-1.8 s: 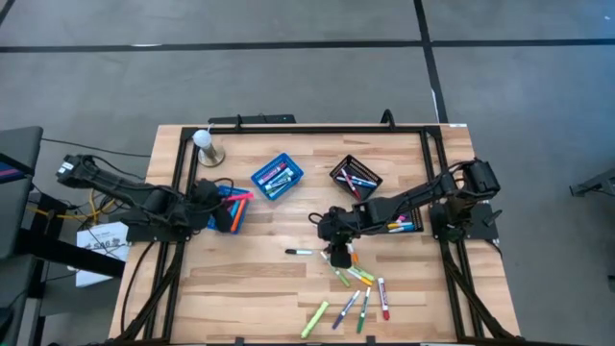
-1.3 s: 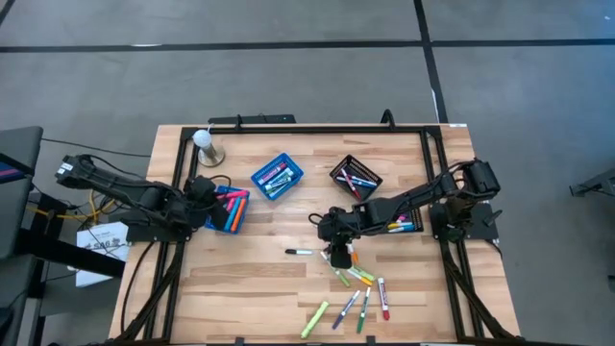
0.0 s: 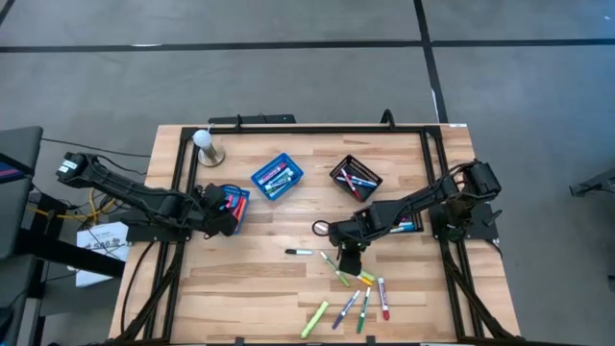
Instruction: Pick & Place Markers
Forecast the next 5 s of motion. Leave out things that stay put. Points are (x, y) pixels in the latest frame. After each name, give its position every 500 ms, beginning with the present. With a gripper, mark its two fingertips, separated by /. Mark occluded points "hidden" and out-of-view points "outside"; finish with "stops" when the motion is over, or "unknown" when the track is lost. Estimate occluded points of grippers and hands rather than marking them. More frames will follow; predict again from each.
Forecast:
light green highlighter: (358, 270) (358, 270) (358, 270) hidden hidden (284, 224) (276, 210) (276, 209) (276, 209) (272, 207) (250, 202)
thin lime green marker: (335, 269) (335, 269) (335, 269) (319, 282) (314, 285) stops
robot's left gripper: (230, 202)/(236, 208) (231, 202)/(236, 208) (232, 203)/(237, 208) (236, 202)/(241, 208) (242, 198)/(247, 203) (258, 204)/(261, 212) (274, 211)/(276, 220) (285, 208)/(286, 217) (291, 209)/(292, 213) (288, 215)/(289, 218) (251, 211)/(253, 214)
robot's right gripper: (345, 259)/(346, 252) (349, 266)/(350, 259) (345, 266)/(346, 258) (345, 264)/(345, 258) (320, 261)/(320, 256) (273, 223)/(273, 218) (269, 210)/(269, 205) (269, 209)/(269, 204) (269, 210)/(269, 204) (278, 218)/(278, 206) (304, 229)/(305, 215)

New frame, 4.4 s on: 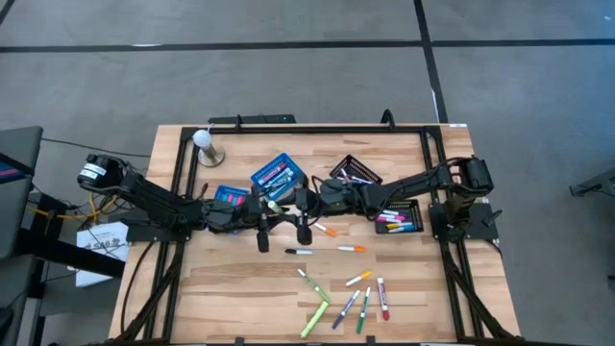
light green highlighter: (277, 209) (258, 202) (229, 201) (233, 204) (231, 205) hidden hidden (226, 213) stops
robot's left gripper: (290, 211)/(291, 215) (268, 211)/(269, 215) (229, 214)/(232, 216) (227, 214)/(232, 219) (232, 212)/(236, 217) (237, 213)/(241, 218) (241, 212)/(245, 217) (248, 206)/(251, 211) stops
robot's right gripper: (273, 216)/(274, 205) (302, 229)/(303, 215) (304, 228)/(304, 215) (302, 230)/(302, 217) (303, 238)/(303, 225) (302, 241)/(302, 227) (302, 248)/(302, 235) (303, 259)/(302, 247) (304, 248)/(304, 246) (349, 217)/(349, 214) (401, 225)/(402, 222)

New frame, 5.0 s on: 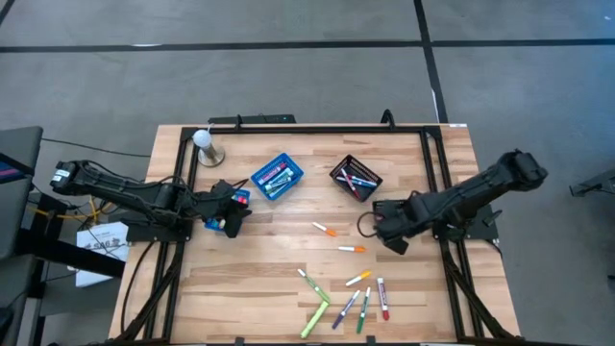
robot's left gripper: (249, 207)/(252, 212) (249, 207)/(252, 212) (251, 206)/(254, 211) (263, 208)/(264, 214) (266, 212)/(268, 218) stops
robot's right gripper: (401, 225)/(402, 222) (399, 225)/(401, 222) (402, 229)/(405, 223) (365, 242)/(366, 235) (359, 254)/(360, 248) (357, 253)/(359, 247) (357, 251)/(358, 250) (392, 218)/(393, 217) (403, 222)/(404, 219) (396, 225)/(399, 221) (393, 221)/(396, 217)

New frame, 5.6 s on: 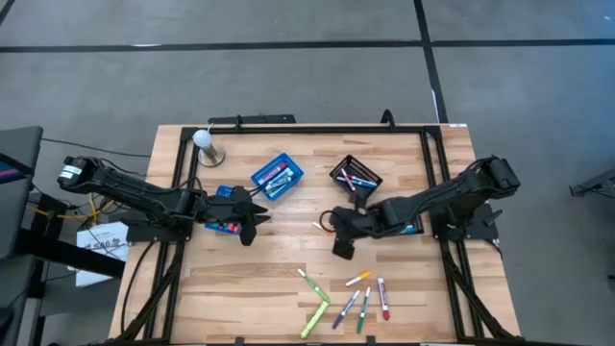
robot's right gripper: (334, 227)/(335, 223) (329, 233)/(331, 229) (328, 233)/(330, 229) (330, 226)/(330, 225) (327, 236)/(329, 230) (330, 232)/(331, 228) (348, 229)/(349, 227) (389, 222)/(391, 219) (397, 227)/(400, 224) (392, 226)/(396, 222) (372, 233)/(376, 227)

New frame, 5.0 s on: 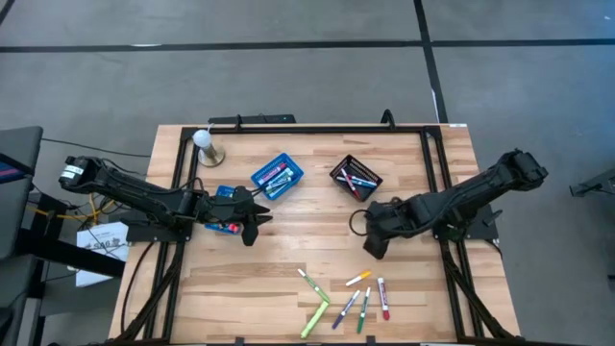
white marker with yellow cap: (358, 279) (358, 279) (358, 273) (358, 266) hidden hidden (358, 268) (368, 271) (369, 265) hidden hidden
robot's right gripper: (372, 233)/(376, 227) (367, 274)/(368, 266) (365, 285)/(363, 277) (357, 278)/(356, 270) (353, 270)/(358, 265) (364, 271)/(369, 266) (361, 265)/(367, 261) (360, 266)/(366, 262) (359, 259)/(360, 259) (384, 218)/(385, 217) (386, 218)/(388, 215)

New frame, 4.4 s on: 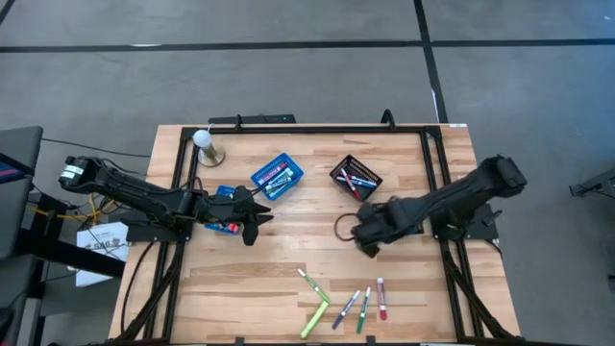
red dry-erase marker: (381, 299) (382, 299) (386, 299) (384, 299) (382, 302) (372, 316) (377, 311) (371, 297) (347, 233) (326, 201) (310, 200)
thin purple marker: (346, 309) (346, 309) (346, 309) (346, 309) (346, 309) (346, 309) (344, 309) (342, 309) (337, 308) stops
thin dark green marker: (363, 310) (363, 310) (363, 310) (363, 310) (362, 310) (359, 310) (358, 310) (357, 310) (349, 311) stops
robot's right gripper: (374, 228)/(375, 227) (386, 217)/(388, 214) (382, 224)/(386, 217) (386, 265)/(395, 258) (388, 294)/(397, 287) (379, 302)/(386, 296) (372, 308)/(379, 302) (367, 298)/(369, 296) (336, 240)/(338, 237) (337, 176)/(339, 173) (324, 171)/(326, 168)

